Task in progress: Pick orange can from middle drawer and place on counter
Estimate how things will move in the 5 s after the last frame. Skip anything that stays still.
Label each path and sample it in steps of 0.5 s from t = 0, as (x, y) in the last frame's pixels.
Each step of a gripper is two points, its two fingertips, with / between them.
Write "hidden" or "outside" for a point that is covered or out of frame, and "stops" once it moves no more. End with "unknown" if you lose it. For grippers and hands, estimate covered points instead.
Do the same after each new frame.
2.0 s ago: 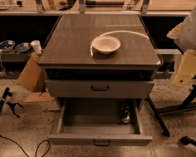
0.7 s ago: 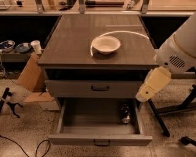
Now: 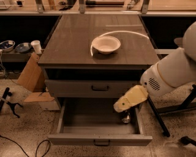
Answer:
gripper with yellow fingers: (116, 109)/(129, 103) (104, 112)/(121, 107) (96, 117)/(117, 112) (96, 120)/(117, 114) (95, 122)/(118, 117) (94, 123)/(120, 117) (94, 119)/(122, 115) (94, 112)/(125, 110) (96, 111)/(127, 112) (99, 113)/(129, 116) (104, 113)/(133, 117)

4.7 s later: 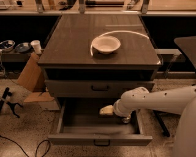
gripper with yellow fingers: (100, 113)/(130, 117) (105, 112)/(134, 117) (108, 112)/(136, 117) (110, 113)/(136, 117) (110, 114)/(135, 118) (110, 115)/(135, 119) (110, 116)/(133, 120) (113, 117)/(131, 120) (117, 118)/(131, 120) (119, 119)/(132, 121) (122, 120)/(135, 122)

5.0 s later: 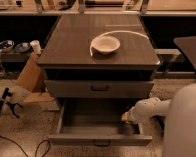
orange can: (129, 114) (133, 116) (137, 115) (141, 109) (141, 93) (142, 77) (141, 65) (136, 53) (133, 47) (133, 44) (133, 46)
gripper with yellow fingers: (122, 120)/(135, 122) (125, 123)/(139, 125) (129, 124)/(144, 125) (132, 121)/(148, 121) (132, 106)/(150, 106) (132, 92)/(151, 91) (131, 80)/(150, 78) (126, 68)/(145, 65) (124, 59)/(142, 56) (123, 53)/(142, 51) (121, 51)/(143, 49)

